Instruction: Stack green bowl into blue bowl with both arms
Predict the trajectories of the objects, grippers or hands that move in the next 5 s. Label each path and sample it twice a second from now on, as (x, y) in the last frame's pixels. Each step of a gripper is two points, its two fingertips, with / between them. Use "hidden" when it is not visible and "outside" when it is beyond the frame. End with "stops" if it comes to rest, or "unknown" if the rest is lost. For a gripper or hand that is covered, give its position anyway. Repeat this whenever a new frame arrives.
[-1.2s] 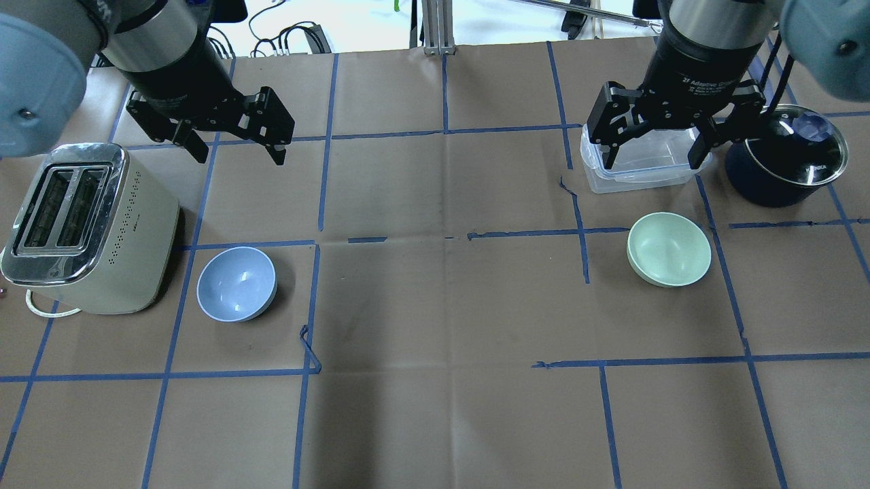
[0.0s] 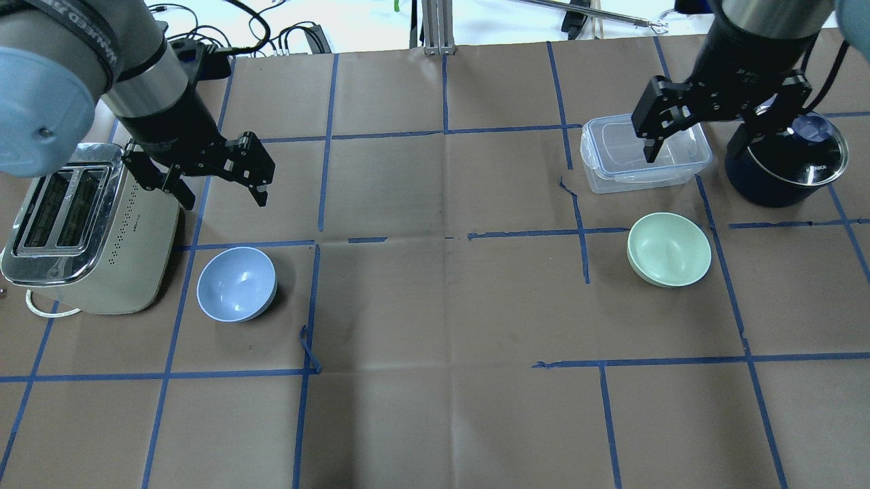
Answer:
blue bowl: (237, 284) (237, 284) (237, 284) (239, 282) (272, 257) (328, 230) (377, 228) (425, 226) (443, 226) stops
green bowl: (669, 249) (669, 249) (669, 249) (669, 249) (669, 249) (672, 245) (680, 236) (688, 227) (676, 201) (653, 163) (562, 170)
robot's left gripper: (195, 201)/(261, 198) (227, 256)/(280, 250) (259, 279)/(302, 275) (271, 278)/(287, 276) (296, 253)/(299, 253) (389, 218)/(392, 217) (459, 228)/(462, 228) (459, 228)/(478, 229) (430, 194)/(484, 197) (317, 160)/(380, 165) (238, 170)/(306, 169)
robot's right gripper: (651, 158)/(728, 156) (775, 178)/(845, 178) (752, 215)/(815, 217) (698, 233)/(753, 235) (677, 250)/(729, 252) (686, 265)/(719, 266) (707, 259)/(710, 259) (734, 219)/(737, 219) (759, 177)/(763, 177) (705, 166)/(709, 166) (577, 166)/(581, 166)

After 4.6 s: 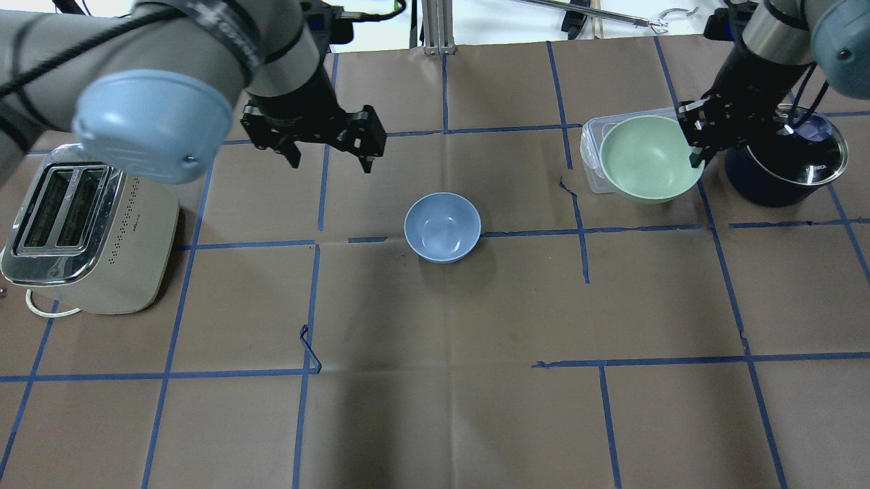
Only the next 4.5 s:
green bowl: (650, 159) (550, 171) (450, 183) (437, 203) (437, 215) (442, 221) stops
robot's left gripper: (301, 161)/(366, 166) (236, 170)/(304, 169) (234, 172)/(300, 174) (230, 173)/(297, 176) (232, 173)/(299, 175) (232, 173)/(299, 174) (229, 171)/(297, 172) stops
robot's right gripper: (692, 165)/(696, 165) (561, 167)/(564, 168) (482, 194)/(484, 195) (472, 215)/(474, 216) (473, 221)/(477, 223) (459, 181)/(503, 195) (505, 157)/(571, 170) (596, 147)/(674, 154) (604, 156)/(683, 163) (601, 161)/(678, 170)

